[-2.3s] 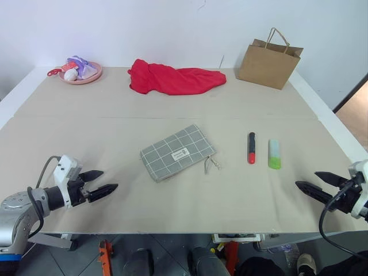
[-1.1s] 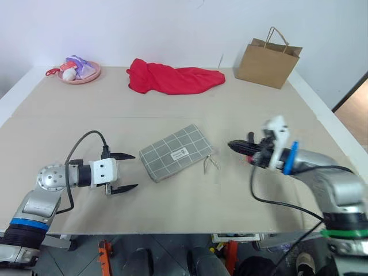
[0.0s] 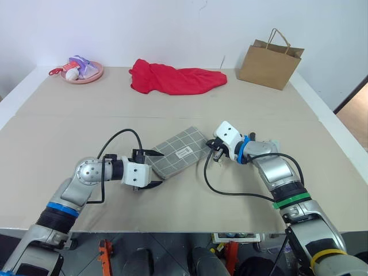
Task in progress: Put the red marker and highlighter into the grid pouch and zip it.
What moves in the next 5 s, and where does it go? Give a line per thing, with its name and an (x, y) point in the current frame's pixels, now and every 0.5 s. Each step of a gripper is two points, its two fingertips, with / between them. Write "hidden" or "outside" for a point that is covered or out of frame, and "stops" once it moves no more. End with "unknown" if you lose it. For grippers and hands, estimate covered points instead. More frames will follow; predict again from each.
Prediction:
grey grid zipper pouch: (179, 152) (179, 152) (179, 152) (178, 152) (180, 150) (180, 142) (183, 138) (185, 137) (186, 137) (185, 139) (184, 142)
left gripper: (164, 155)/(163, 182) (172, 153)/(173, 181) (178, 151)/(181, 179) (177, 154)/(179, 172) (178, 157)/(180, 163) (176, 150)/(178, 153) (177, 144)/(180, 147) (179, 144)/(182, 147) (181, 144)/(184, 147) (180, 147)/(183, 150) (178, 153)/(181, 156)
right gripper: (208, 141)/(206, 144) (207, 141)/(206, 144) (207, 141)/(205, 144) (207, 141)/(206, 143) (210, 140)/(206, 145) (224, 120)/(216, 127) (224, 130)/(213, 135) (218, 137)/(207, 140) (210, 137)/(206, 139) (208, 140)/(206, 141) (207, 145)/(205, 146)

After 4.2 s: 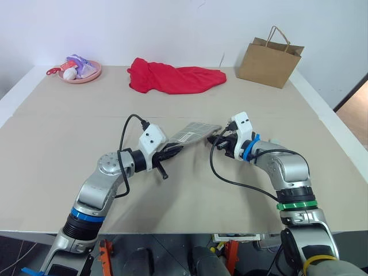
grey grid zipper pouch: (186, 137) (185, 140) (183, 143) (183, 145) (179, 140) (181, 133) (187, 145) (190, 148) (192, 146) (191, 145) (187, 148)
left gripper: (181, 144)/(184, 147) (179, 149)/(182, 153) (177, 155)/(180, 159) (178, 159)/(181, 162) (181, 160)/(184, 163) (184, 161)/(186, 164) (184, 158)/(186, 162) (184, 160)/(187, 163) (181, 152)/(184, 156) (172, 144)/(175, 147) (169, 150)/(172, 153)
right gripper: (208, 137)/(206, 139) (207, 142)/(206, 143) (207, 147)/(205, 148) (202, 153)/(201, 154) (188, 162)/(187, 165) (185, 168)/(183, 171) (195, 157)/(193, 160) (194, 163)/(190, 168) (219, 156)/(211, 169) (263, 149)/(251, 159) (284, 151)/(267, 154)

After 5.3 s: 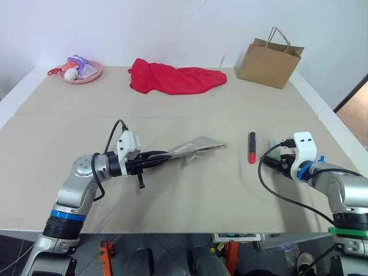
grey grid zipper pouch: (187, 149) (187, 150) (188, 150) (189, 151) (189, 150) (188, 151) (187, 152) (184, 155) (182, 157) (187, 155) (190, 155)
green highlighter: (275, 154) (277, 155) (272, 135) (248, 158) (244, 161) (242, 163) (234, 163) (213, 165) (197, 165) (196, 159) (197, 157)
left gripper: (169, 152)/(172, 156) (168, 153)/(171, 156) (169, 155)/(173, 159) (171, 156)/(174, 160) (172, 157)/(175, 161) (173, 159)/(175, 163) (173, 160)/(175, 164) (173, 162)/(176, 166) (173, 163)/(175, 168) (175, 161)/(178, 165) (176, 161)/(179, 165)
right gripper: (280, 156)/(262, 159) (281, 161)/(265, 164) (282, 142)/(271, 147) (260, 157)/(256, 170) (256, 159)/(251, 172) (254, 161)/(250, 173) (246, 160)/(242, 173) (224, 161)/(221, 174) (206, 164)/(202, 175) (213, 157)/(209, 179) (246, 144)/(235, 164)

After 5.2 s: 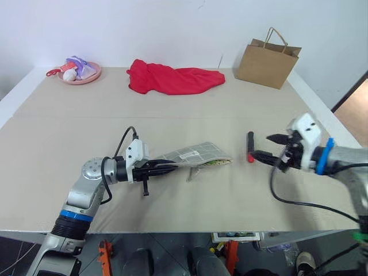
black marker with red cap: (252, 148) (254, 148) (252, 145) (250, 143) (234, 148) (217, 153) (198, 155) stops
green highlighter: (197, 158) (198, 157) (198, 155) (198, 154) hidden hidden hidden hidden (203, 154) hidden hidden
left gripper: (176, 162)/(179, 166) (176, 159)/(179, 164) (175, 156)/(178, 160) (174, 154)/(178, 158) (176, 156)/(179, 160) (177, 157)/(180, 161) (178, 158)/(181, 163) stops
right gripper: (266, 137)/(249, 153) (260, 148)/(240, 151) (259, 146)/(246, 151) (256, 144)/(253, 152) (237, 149)/(233, 155) (217, 153)/(214, 159) (201, 158)/(198, 164) (208, 165)/(202, 176) (215, 173)/(207, 188) (208, 171)/(200, 182) (202, 169)/(197, 175)

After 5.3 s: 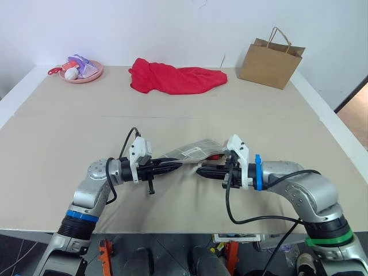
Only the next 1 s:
grey grid zipper pouch: (193, 153) (199, 157) (201, 154)
right gripper: (198, 168)/(195, 171) (236, 168)/(234, 171) (246, 169)/(239, 180)

